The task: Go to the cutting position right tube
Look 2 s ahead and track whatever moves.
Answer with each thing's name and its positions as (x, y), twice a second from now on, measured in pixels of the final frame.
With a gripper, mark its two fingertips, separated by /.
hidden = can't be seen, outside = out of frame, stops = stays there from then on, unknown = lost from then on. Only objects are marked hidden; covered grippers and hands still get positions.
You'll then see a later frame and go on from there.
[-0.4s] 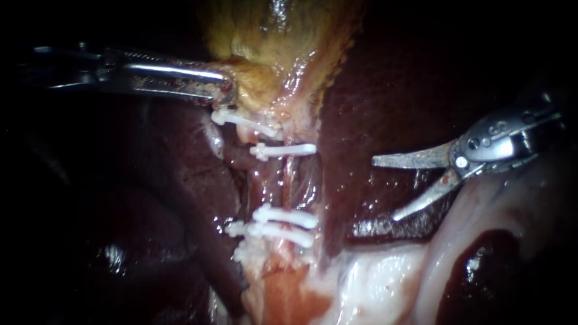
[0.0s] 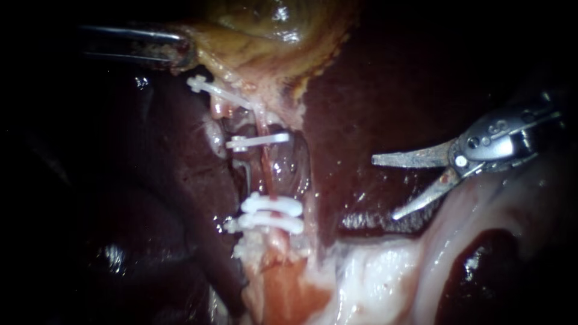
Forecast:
thin pink tube: (267, 170) (263, 167) (263, 167) (256, 170) (250, 173)
white surgical clip: (258, 141) (253, 138) (253, 138) (247, 148) (240, 157)
white surgical clip: (272, 204) (269, 200) (269, 200) (263, 212) (257, 224)
white surgical clip: (266, 222) (264, 218) (264, 218) (261, 229) (257, 240)
left gripper: (197, 47)/(195, 68) (183, 44)/(184, 64) stops
right gripper: (372, 160)/(394, 217) (316, 129)/(316, 181) (263, 145)/(247, 188) (225, 161)/(216, 205) (187, 177)/(186, 223)

